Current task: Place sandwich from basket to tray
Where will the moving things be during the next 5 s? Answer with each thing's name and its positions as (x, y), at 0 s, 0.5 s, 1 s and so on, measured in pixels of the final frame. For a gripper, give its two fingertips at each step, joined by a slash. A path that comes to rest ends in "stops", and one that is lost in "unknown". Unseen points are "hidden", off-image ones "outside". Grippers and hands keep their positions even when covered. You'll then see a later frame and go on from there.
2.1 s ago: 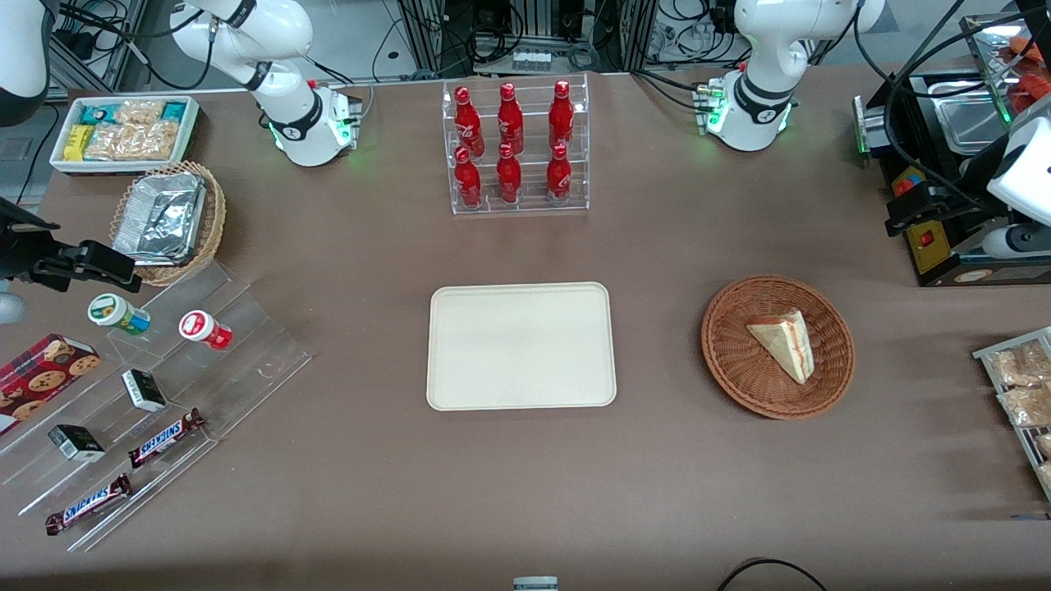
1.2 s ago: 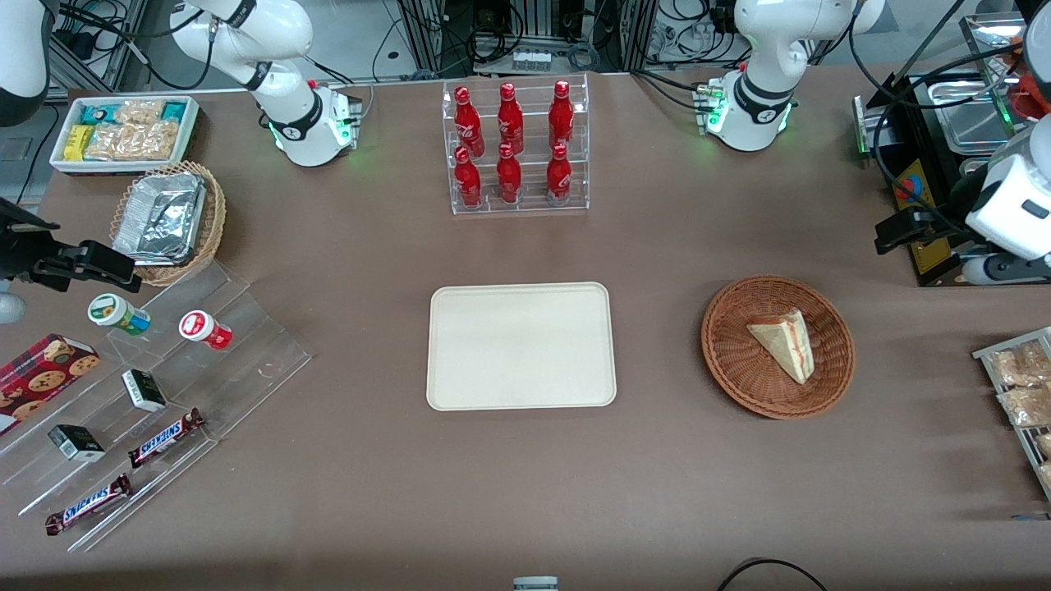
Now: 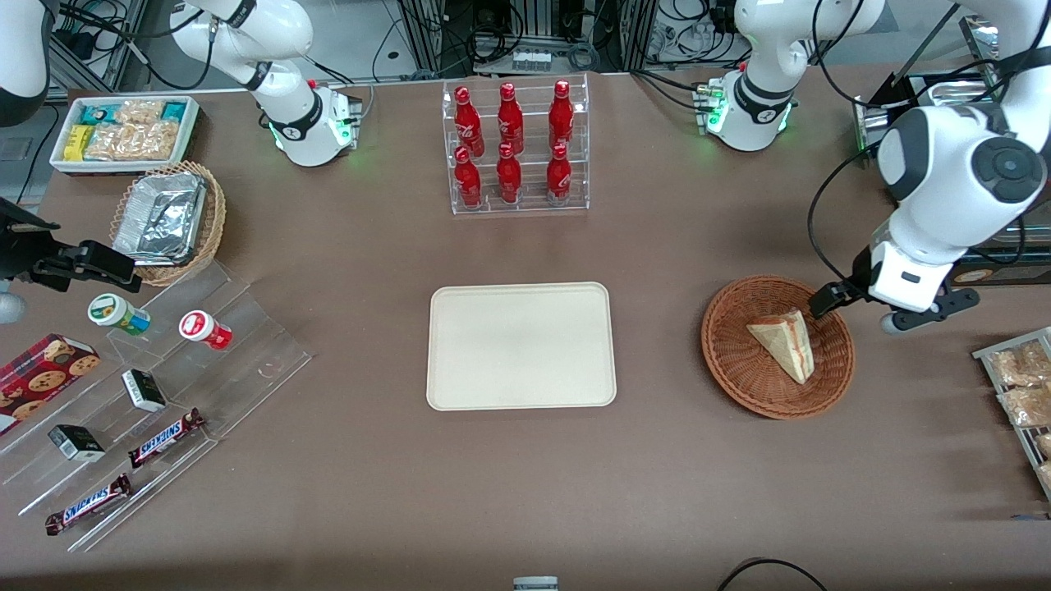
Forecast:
triangular sandwich: (785, 343) (785, 343) (785, 343) (785, 343) (785, 343) (786, 344) (790, 349) (784, 346) (732, 340) (655, 340) (609, 345)
gripper: (816, 315)/(862, 298) (801, 310)/(844, 293) (791, 321)/(831, 301) (781, 331)/(817, 308) (773, 335)/(810, 313) (771, 337)/(798, 320) (783, 335)/(792, 329) (796, 328)/(804, 325) (732, 312)/(740, 311) (654, 312)/(662, 312) (606, 324)/(614, 324)

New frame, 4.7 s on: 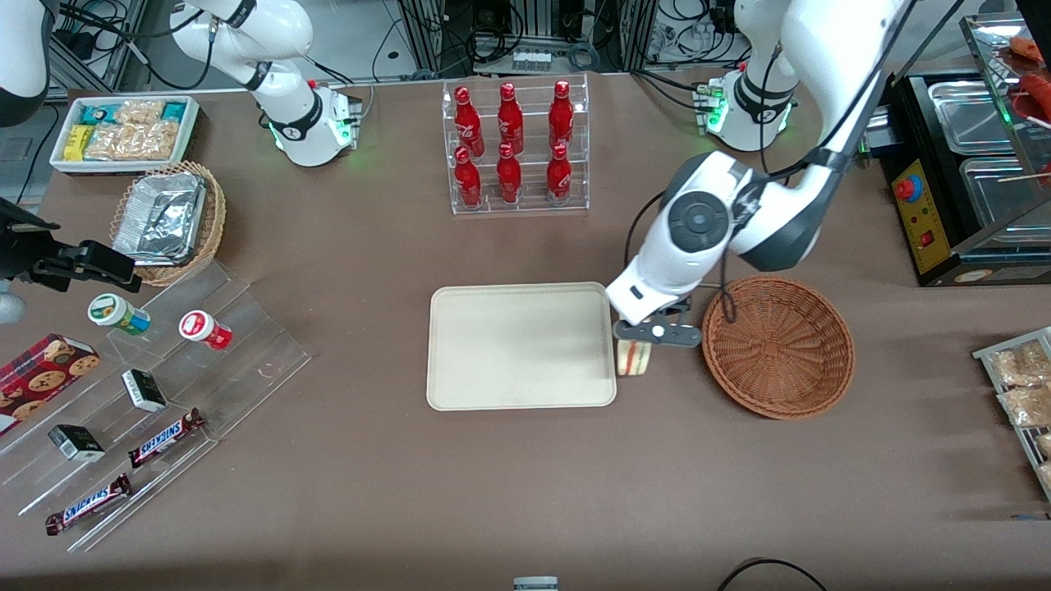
triangular sandwich: (634, 341) (597, 347) (559, 353) stops
gripper: (636, 313)/(644, 314) (591, 327)/(599, 328) (559, 328)/(567, 329) (552, 329)/(559, 330) (554, 335)/(561, 335) (541, 336)/(569, 339) (531, 343)/(576, 346) (549, 373)/(597, 373) (582, 392)/(634, 385) (633, 382)/(690, 374) (674, 355)/(735, 347)

